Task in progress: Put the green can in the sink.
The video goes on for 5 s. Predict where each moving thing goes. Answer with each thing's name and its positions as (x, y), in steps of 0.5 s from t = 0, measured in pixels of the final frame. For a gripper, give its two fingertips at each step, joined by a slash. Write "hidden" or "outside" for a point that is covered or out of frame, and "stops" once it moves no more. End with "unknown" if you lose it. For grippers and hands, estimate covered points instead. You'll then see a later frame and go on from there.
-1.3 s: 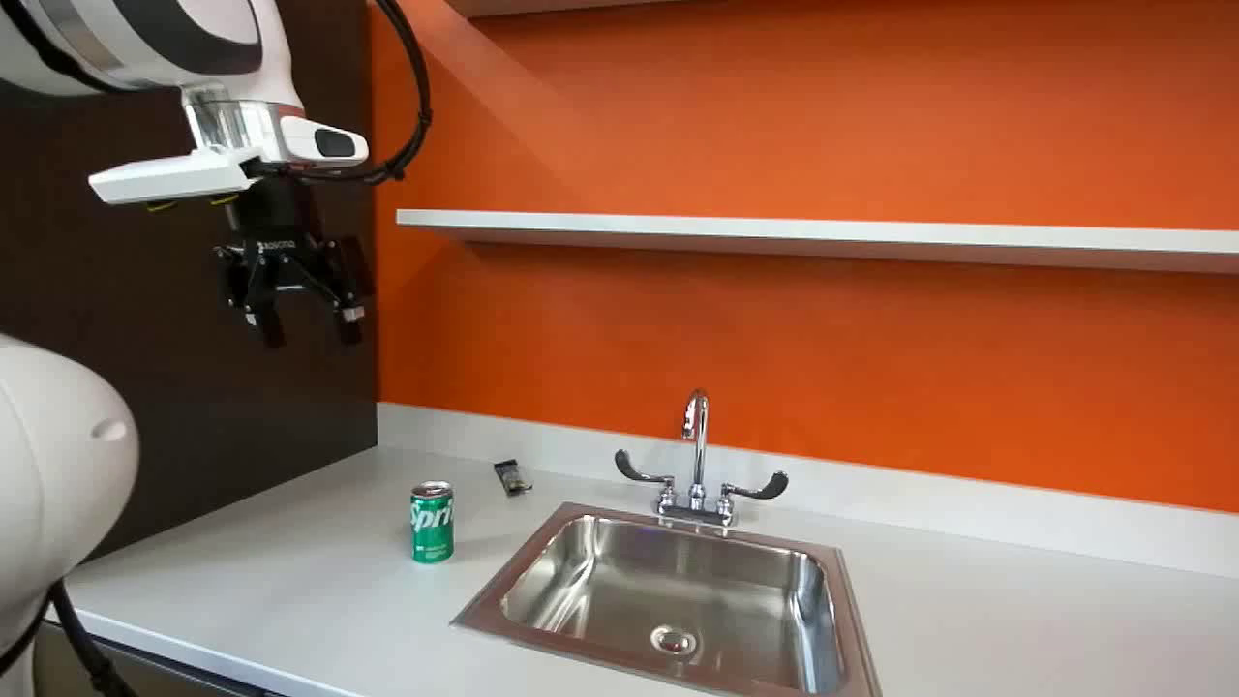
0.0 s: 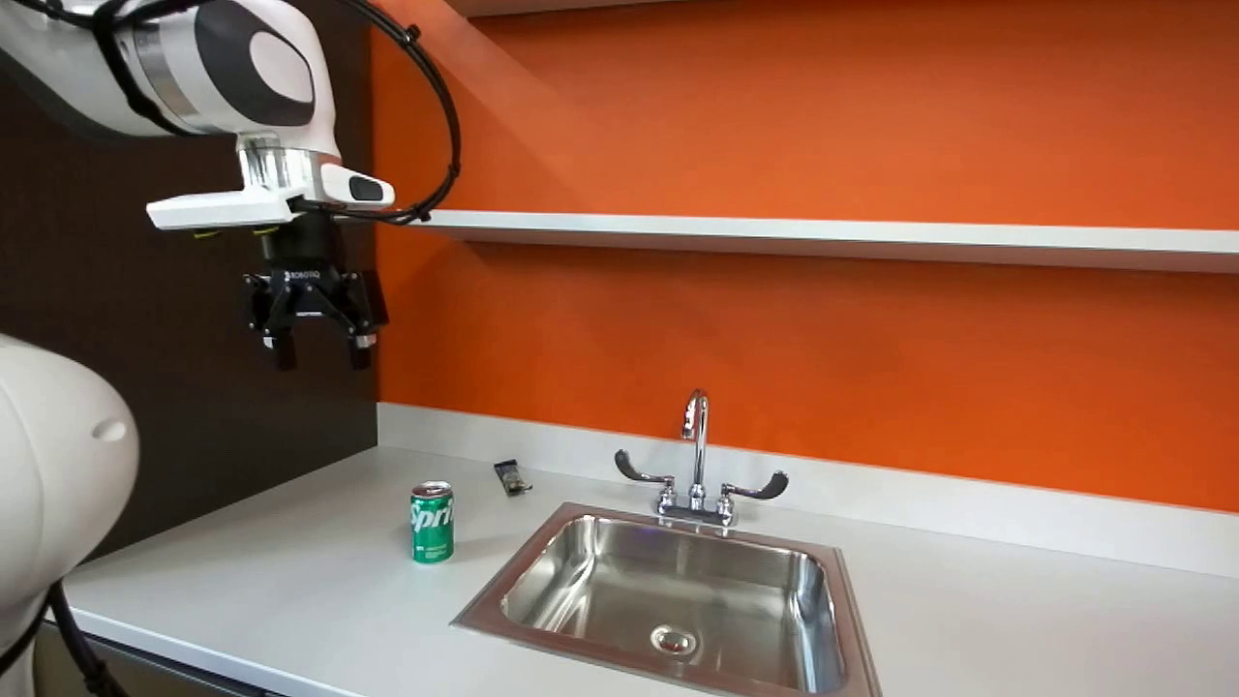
gripper: (364, 369)/(292, 371) (387, 394)/(321, 391) (404, 429)/(344, 422) (422, 463)/(366, 454) (434, 482)/(380, 472) (442, 494)/(390, 482) (457, 497)/(408, 486) (461, 504)/(413, 492) (463, 508)/(416, 497) stops

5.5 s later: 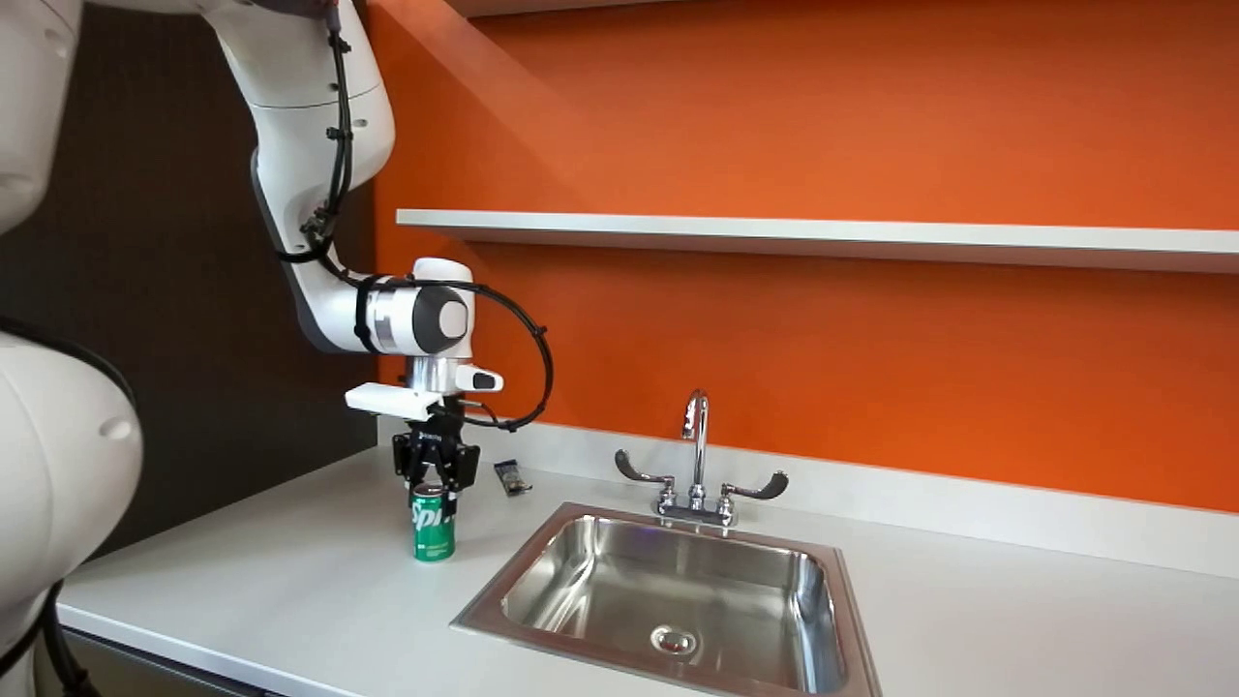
green soda can: (434, 521) (441, 501) (462, 495) (506, 511) (543, 531) (554, 542) (565, 552) (574, 572) (594, 589) (597, 594) (599, 600)
gripper: (449, 514)/(418, 507) (454, 500)/(422, 493) (472, 481)/(442, 474) (521, 507)/(493, 495) (558, 527)/(534, 510) (573, 533)/(552, 512) (575, 552)/(554, 530) (584, 572)/(564, 551) (602, 590)/(582, 569) (606, 602)/(586, 581) (606, 604)/(586, 584)

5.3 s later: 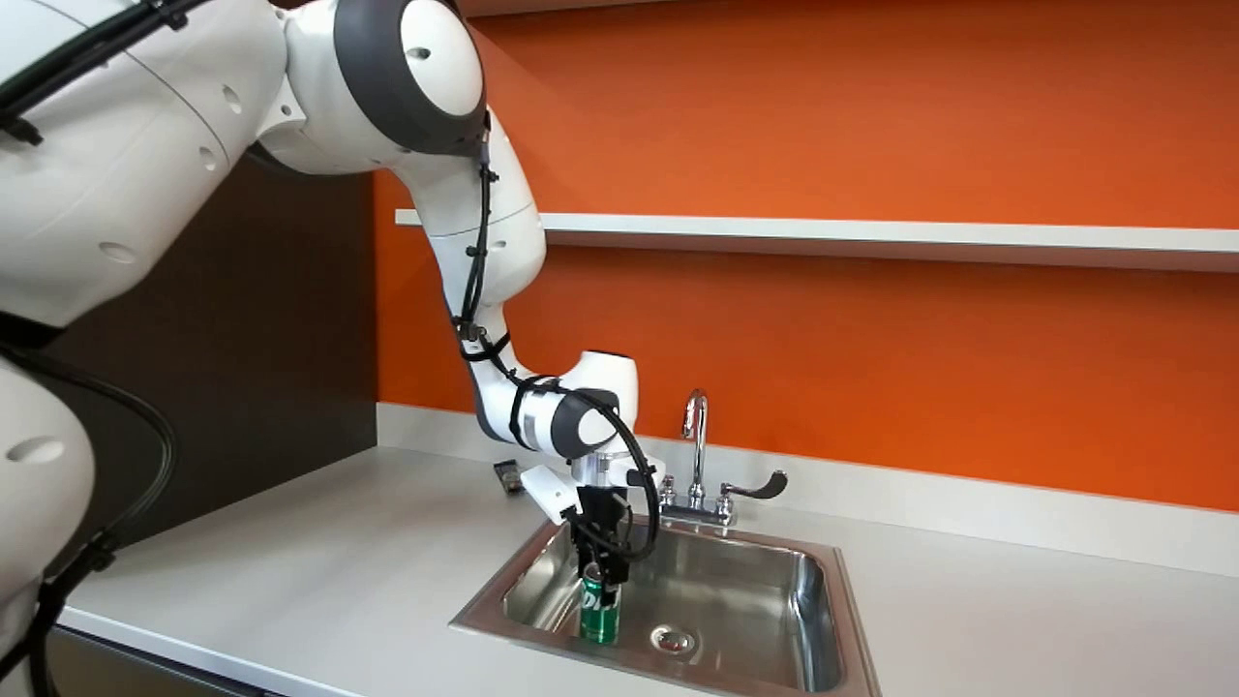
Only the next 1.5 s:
gripper: (608, 603)/(585, 579) (610, 597)/(581, 569) (616, 586)/(590, 559) (613, 564)/(582, 541)

